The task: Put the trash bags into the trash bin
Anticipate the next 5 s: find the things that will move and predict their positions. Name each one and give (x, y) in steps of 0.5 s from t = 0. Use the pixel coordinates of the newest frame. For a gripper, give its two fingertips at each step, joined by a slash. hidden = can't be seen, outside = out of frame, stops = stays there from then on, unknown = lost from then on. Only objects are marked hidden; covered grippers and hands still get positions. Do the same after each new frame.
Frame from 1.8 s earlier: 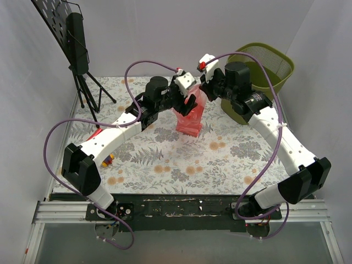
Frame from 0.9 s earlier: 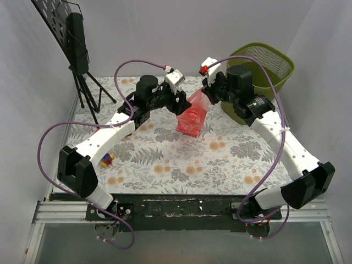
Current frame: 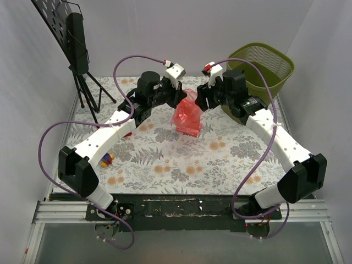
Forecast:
red plastic trash bag: (188, 114) (188, 106) (193, 107) (198, 108) (203, 109) (203, 109) (201, 109) (202, 111) (208, 108) (204, 108) (204, 107)
robot's left gripper: (186, 94)/(186, 94) (179, 79)/(180, 80) (167, 85)/(178, 96) (194, 98)/(196, 118) (207, 116)/(207, 125) (205, 115)/(205, 116) (180, 113)/(180, 115) (173, 125)/(171, 134) (180, 84)/(191, 104) (197, 88)/(212, 100) (190, 89)/(204, 98)
robot's right gripper: (196, 101)/(206, 95) (196, 97)/(196, 97) (215, 86)/(215, 86) (214, 89)/(214, 89) (213, 87)/(213, 87) (213, 87)/(213, 87) (221, 88)/(221, 88) (224, 83)/(224, 83) (219, 77)/(219, 77) stops

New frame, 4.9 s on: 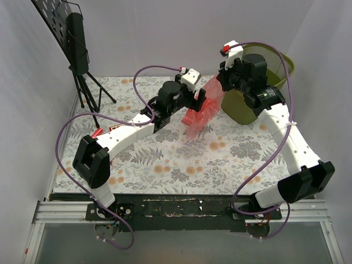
red plastic trash bag: (205, 107) (202, 107) (200, 107) (197, 110) (194, 115) (187, 113) (178, 103) (174, 99) (183, 93) (190, 84) (193, 80)
robot's left gripper: (191, 88)/(205, 97) (184, 108)/(193, 114) (178, 109)/(181, 111) (173, 96)/(185, 109) (189, 91)/(202, 102) (187, 97)/(189, 98) (176, 75)/(177, 76) (173, 75)/(174, 75) (142, 89)/(163, 94) (156, 119)/(167, 110) (165, 110)/(169, 97)
robot's right gripper: (218, 76)/(218, 76) (223, 75)/(223, 75) (233, 73)/(233, 73) (221, 77)/(221, 77) (201, 83)/(201, 83) (200, 86)/(208, 81) (191, 100)/(199, 96) (187, 99)/(188, 98) (189, 81)/(189, 81) (192, 69)/(192, 69) (194, 69)/(194, 69)

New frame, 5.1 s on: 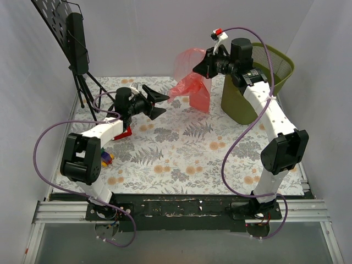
red plastic trash bag: (193, 79) (194, 81) (190, 81) (188, 87) (186, 99) (181, 109) (179, 112) (180, 107) (173, 100) (165, 84) (161, 74)
robot's left gripper: (166, 110)/(169, 97) (171, 100)/(173, 94) (158, 102)/(158, 101) (147, 112)/(148, 112) (141, 110)/(151, 110) (168, 92)/(181, 106) (169, 92)/(179, 104) (167, 104)/(168, 105) (158, 79)/(159, 79) (157, 65)/(158, 65) (151, 54)/(152, 53)
robot's right gripper: (194, 69)/(194, 69) (193, 71)/(193, 71) (208, 74)/(208, 74) (223, 76)/(223, 76) (218, 78)/(218, 78) (193, 90)/(193, 90) (193, 91)/(193, 91) (195, 89)/(200, 86) (194, 105)/(201, 99) (194, 111)/(202, 103) (177, 102)/(186, 95)

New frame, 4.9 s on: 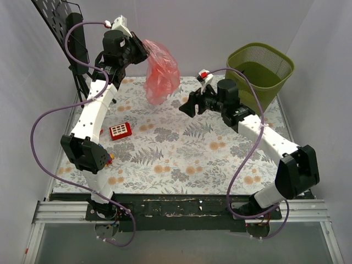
red plastic trash bag: (162, 72) (156, 80) (152, 85) (148, 85) (148, 76) (158, 78) (165, 83) (167, 88) (169, 94) (169, 89) (174, 76)
robot's left gripper: (151, 49)/(152, 49) (152, 66)/(153, 65) (147, 61)/(148, 60) (141, 61)/(142, 60) (139, 54)/(140, 54) (143, 56)/(144, 55) (154, 63)/(155, 63) (158, 67)/(159, 67) (149, 68)/(149, 68) (145, 88)/(146, 88) (145, 34)/(146, 34)
robot's right gripper: (180, 107)/(189, 100) (172, 92)/(182, 86) (158, 98)/(170, 88) (157, 91)/(171, 78) (145, 93)/(159, 78) (160, 73)/(175, 61) (181, 74)/(197, 64) (190, 72)/(203, 66) (184, 89)/(184, 89) (191, 75)/(191, 75) (194, 24)/(194, 24)

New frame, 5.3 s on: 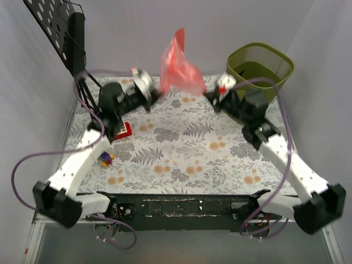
red plastic trash bag: (180, 68) (187, 110) (186, 67) (188, 116) (188, 134) (185, 115) (181, 101) (177, 100) (175, 99) (185, 100) (195, 101)
robot's left gripper: (163, 90)/(164, 91) (162, 95)/(163, 96) (159, 58)/(160, 59) (160, 132)/(161, 133) (164, 145)/(164, 146) (155, 93)/(156, 94) (160, 82)/(161, 83) (159, 80)/(160, 81) (160, 78)/(161, 79) (150, 66)/(167, 76) (170, 89)/(172, 91)
robot's right gripper: (203, 92)/(203, 92) (202, 93)/(202, 93) (200, 82)/(200, 82) (212, 117)/(212, 117) (214, 128)/(214, 128) (215, 97)/(215, 97) (199, 95)/(211, 84) (193, 90)/(205, 77) (186, 80)/(191, 72) (192, 86)/(192, 86) (206, 80)/(206, 80)

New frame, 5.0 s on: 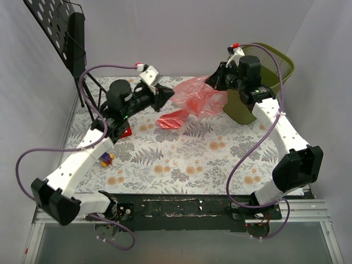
red plastic trash bag: (196, 101) (203, 100) (208, 98) (206, 105) (202, 113) (202, 113) (213, 111) (220, 110) (220, 111) (217, 109) (209, 107)
robot's left gripper: (173, 90)/(175, 92) (205, 107)/(210, 118) (210, 98)/(213, 106) (199, 113)/(199, 115) (177, 141)/(177, 142) (163, 140)/(166, 159) (184, 108)/(198, 123) (197, 101)/(213, 112) (202, 102)/(217, 112) (204, 97)/(221, 106) (185, 96)/(198, 99)
robot's right gripper: (206, 80)/(206, 80) (210, 78)/(210, 78) (212, 77)/(212, 77) (221, 73)/(221, 73) (226, 73)/(226, 73) (228, 74)/(228, 74) (221, 74)/(221, 74) (223, 74)/(223, 74) (224, 75)/(224, 75) (224, 75)/(224, 75) (227, 74)/(227, 74)

